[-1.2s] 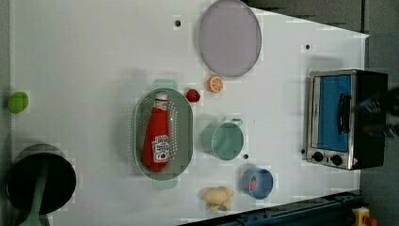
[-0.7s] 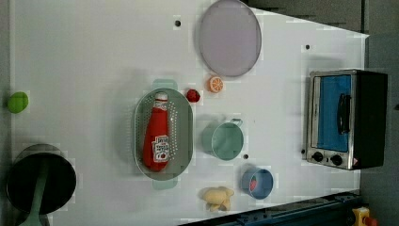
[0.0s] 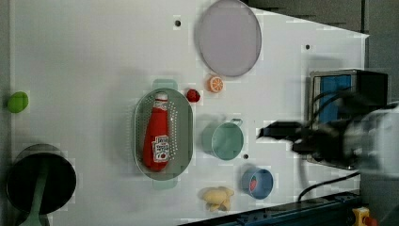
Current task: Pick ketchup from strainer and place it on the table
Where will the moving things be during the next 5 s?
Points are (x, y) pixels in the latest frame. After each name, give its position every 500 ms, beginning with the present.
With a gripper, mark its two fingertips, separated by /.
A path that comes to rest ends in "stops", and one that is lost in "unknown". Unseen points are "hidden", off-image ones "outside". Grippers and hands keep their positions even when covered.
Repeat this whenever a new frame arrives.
red ketchup bottle: (156, 135) (156, 135) (156, 135) (156, 135) (156, 135) (157, 134) (163, 133) (179, 131) (210, 115) (266, 85) (313, 76)
black robot gripper: (256, 137)/(281, 136) (197, 161)/(224, 160) (158, 173)/(186, 172) (152, 166)/(179, 166) (145, 160)/(171, 159) (142, 154)/(166, 153) (148, 151)/(172, 152) (159, 148)/(186, 151) (187, 129)/(215, 134) (243, 97)/(269, 99) (292, 83)/(316, 85)

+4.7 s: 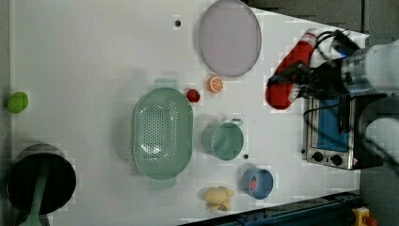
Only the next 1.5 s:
red ketchup bottle: (290, 72) (329, 78) (300, 90) (271, 103)
black robot gripper: (267, 82)/(293, 84) (308, 85)/(332, 87) (282, 96)/(303, 98) (261, 108)/(278, 108)

